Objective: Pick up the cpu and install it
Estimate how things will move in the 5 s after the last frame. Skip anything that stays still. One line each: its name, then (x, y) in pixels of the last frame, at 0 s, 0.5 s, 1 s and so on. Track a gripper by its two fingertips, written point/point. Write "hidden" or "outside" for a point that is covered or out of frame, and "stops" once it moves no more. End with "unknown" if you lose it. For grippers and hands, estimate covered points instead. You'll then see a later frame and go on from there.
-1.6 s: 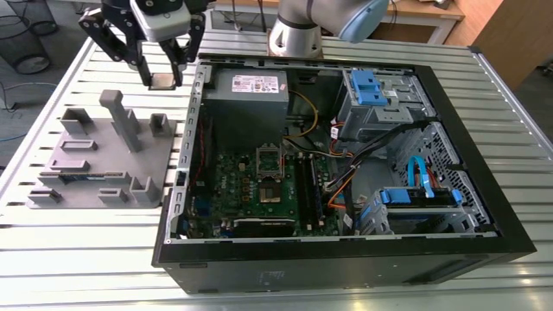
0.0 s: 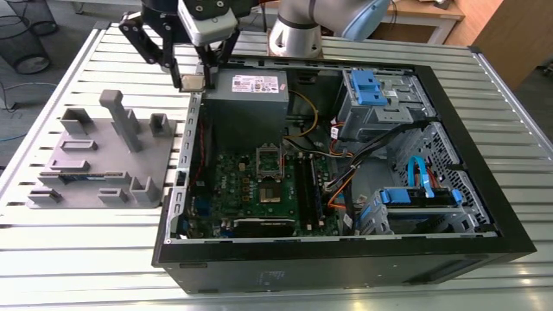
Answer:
square silver CPU chip: (193, 83) (203, 84) (215, 84) (228, 85) (239, 86) (250, 87) (259, 87) (269, 88) (273, 88) stops
gripper: (208, 87)/(182, 87) (218, 87)/(192, 88) (229, 88)/(203, 88) (240, 88)/(214, 89) (251, 89)/(226, 89) (263, 89)/(237, 90) (273, 90)/(248, 90) (283, 90)/(258, 91) (289, 91)/(265, 91) stops

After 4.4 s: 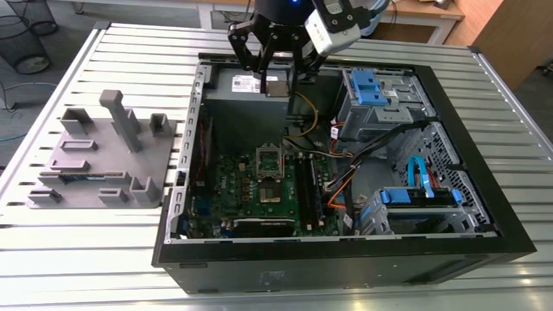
square silver CPU chip: (276, 88) (277, 90) (277, 93) (277, 97) (277, 100) (277, 104) (277, 108) (277, 113) (277, 118) (277, 123) (277, 127)
gripper: (290, 91)/(266, 91) (291, 92)/(266, 93) (291, 95)/(266, 96) (291, 98)/(266, 98) (291, 102)/(266, 102) (291, 106)/(266, 106) (291, 110)/(266, 111) (291, 114)/(266, 115) (291, 119)/(266, 119) (291, 124)/(266, 124) (291, 128)/(266, 128)

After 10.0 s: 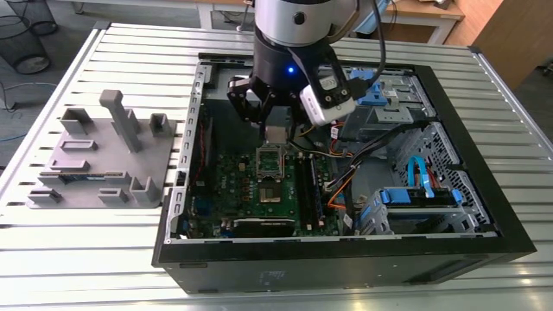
square silver CPU chip: (276, 135) (276, 137) (276, 139) (276, 139) (276, 141) (275, 143) (275, 148) (275, 152) stops
gripper: (290, 137)/(266, 137) (290, 140)/(266, 140) (290, 141)/(266, 141) (290, 142)/(266, 141) (290, 143)/(266, 143) (290, 145)/(266, 145) (290, 149)/(266, 149) (290, 154)/(266, 154) stops

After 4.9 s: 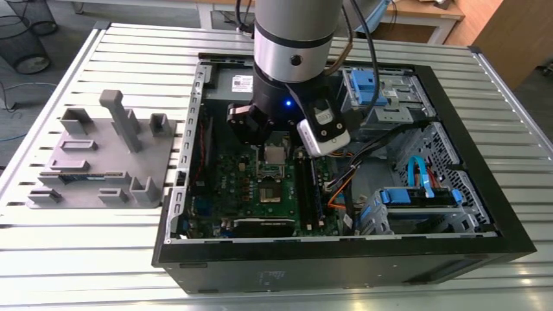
square silver CPU chip: (275, 155) (274, 157) (274, 158) (274, 159) (273, 162) (273, 164) (273, 166) (272, 168) (272, 170) stops
gripper: (289, 158)/(266, 158) (289, 159)/(265, 159) (289, 160)/(265, 160) (289, 162)/(265, 162) (288, 164)/(265, 164) (288, 166)/(265, 166) (287, 168)/(264, 168) (287, 170)/(264, 170) (287, 172)/(264, 172) (286, 174)/(264, 174) (285, 176)/(264, 176)

